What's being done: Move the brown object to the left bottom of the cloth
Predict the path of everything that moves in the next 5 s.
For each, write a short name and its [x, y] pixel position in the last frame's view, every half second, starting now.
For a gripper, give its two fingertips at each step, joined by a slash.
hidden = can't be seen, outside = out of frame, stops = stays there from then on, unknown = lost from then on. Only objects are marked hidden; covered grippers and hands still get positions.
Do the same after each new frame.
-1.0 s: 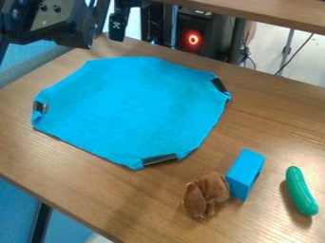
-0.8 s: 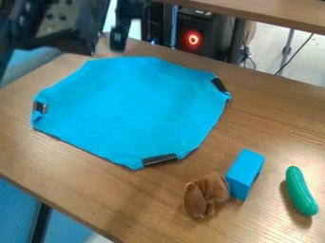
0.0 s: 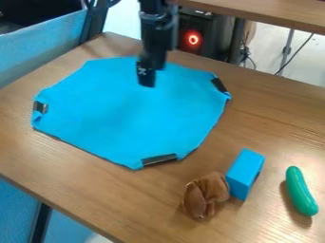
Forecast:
brown plush toy: [205, 194] [205, 194] [205, 194] [204, 193] [200, 185] [195, 179] [176, 150] [178, 149] [191, 161] stops
black robot gripper: [147, 86]/[157, 69] [168, 118]/[188, 96] [186, 167]/[216, 146] [198, 205]/[235, 186] [190, 203]/[224, 190] [190, 198]/[209, 193] [186, 156]/[196, 153] [172, 121]/[182, 117] [167, 121]/[184, 111] [173, 145]/[199, 126] [191, 170]/[208, 150]

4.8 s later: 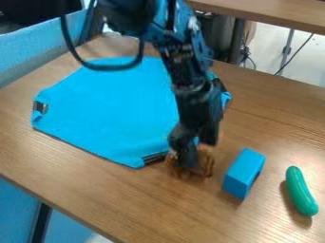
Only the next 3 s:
brown plush toy: [191, 161] [192, 162] [181, 127] [153, 100] [121, 89] [91, 81] [76, 83]
black robot gripper: [189, 168]/[209, 145] [195, 174]/[206, 158] [187, 138]/[196, 124] [159, 109]/[168, 96] [126, 97]/[134, 85] [96, 89]/[102, 79] [82, 92]/[88, 81]

